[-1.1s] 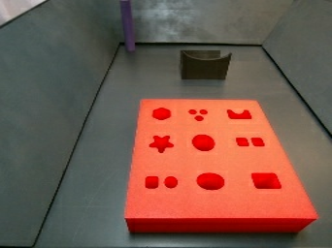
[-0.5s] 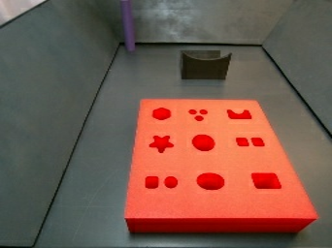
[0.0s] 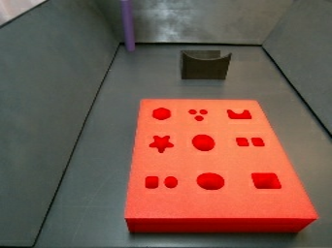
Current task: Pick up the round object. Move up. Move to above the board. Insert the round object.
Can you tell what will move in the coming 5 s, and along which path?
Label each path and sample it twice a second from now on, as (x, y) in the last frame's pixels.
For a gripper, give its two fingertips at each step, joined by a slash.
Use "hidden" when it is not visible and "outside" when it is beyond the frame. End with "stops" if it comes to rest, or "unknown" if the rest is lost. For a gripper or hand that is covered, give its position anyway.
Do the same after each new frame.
purple cylinder peg: (128, 25) (128, 25) (128, 25) (122, 25) (122, 24) (122, 22) (122, 16) (121, 7) hidden hidden hidden
gripper: outside (136, 1)/(108, 0) (136, 10)/(109, 10) (128, 12)/(116, 12) (128, 10)/(116, 10) (128, 9)/(116, 9) outside outside outside outside outside

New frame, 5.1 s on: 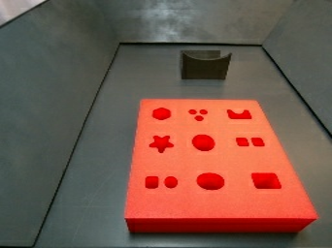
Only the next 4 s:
purple cylinder peg: hidden hidden (137, 4) (156, 13) (175, 37) (198, 87) (200, 97) (203, 108) (205, 114)
gripper: outside outside outside outside outside (218, 67)/(186, 66) (241, 80)/(210, 79) (216, 95)/(187, 92) (221, 111)/(195, 108)

